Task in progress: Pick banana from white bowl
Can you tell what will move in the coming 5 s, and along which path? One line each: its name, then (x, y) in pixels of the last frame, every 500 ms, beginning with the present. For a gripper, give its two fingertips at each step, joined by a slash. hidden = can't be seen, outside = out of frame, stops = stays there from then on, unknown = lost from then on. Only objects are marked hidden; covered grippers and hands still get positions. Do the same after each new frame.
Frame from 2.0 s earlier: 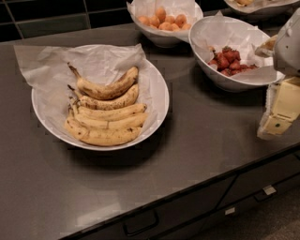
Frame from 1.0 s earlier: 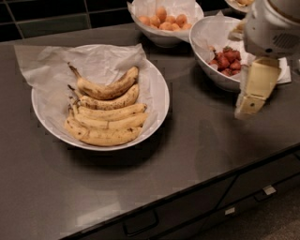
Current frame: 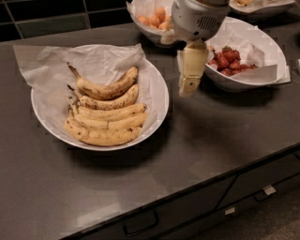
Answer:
robot gripper: (185, 95)/(164, 41) (166, 92)/(143, 41) (157, 90)/(135, 41) (149, 91)/(129, 51) (139, 91)/(118, 54) (126, 89)/(108, 56) (120, 87)/(105, 60) (119, 88)/(105, 64) (119, 91)/(106, 68) (118, 95)/(105, 74) (116, 97)/(104, 82)

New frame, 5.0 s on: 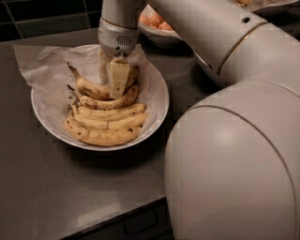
robot gripper: (116, 97)/(104, 82) (119, 101)/(107, 83) (120, 105)/(109, 84) (121, 106)/(110, 84) (121, 106)/(110, 85) (121, 106)/(110, 85) (121, 106)/(110, 85) (121, 106)/(110, 85) (121, 106)/(110, 85) (124, 108)/(109, 83) (126, 109)/(108, 82)

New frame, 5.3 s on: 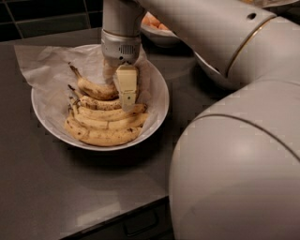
brown-spotted banana: (107, 89) (107, 89) (107, 89) (106, 88) (106, 88) (105, 88) (105, 88) (106, 89) (107, 92) stops
white paper-lined bowl of bananas: (100, 97) (100, 97) (100, 97) (100, 97) (101, 96) (101, 96) (101, 96) (101, 98) (103, 102) (104, 105) (104, 104)
robot gripper: (128, 110)/(108, 81) (125, 108)/(108, 82) (122, 106)/(108, 83) (120, 106)/(106, 84) (117, 105)/(105, 84) (116, 105)/(104, 84) (115, 106)/(104, 85) (113, 101)/(104, 87) (112, 100)/(105, 89) stops

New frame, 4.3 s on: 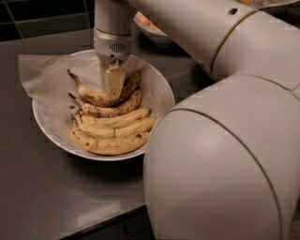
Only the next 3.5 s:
brown-spotted banana: (109, 95) (108, 95) (107, 95) (106, 95) (106, 95) (107, 93) (112, 86) (118, 86)
robot gripper: (113, 100)/(105, 91) (112, 101)/(104, 91) (111, 101)/(103, 91) (111, 103)/(103, 91) (111, 103)/(103, 91) (111, 102)/(104, 89) (116, 97)/(107, 82) (121, 97)/(112, 80)

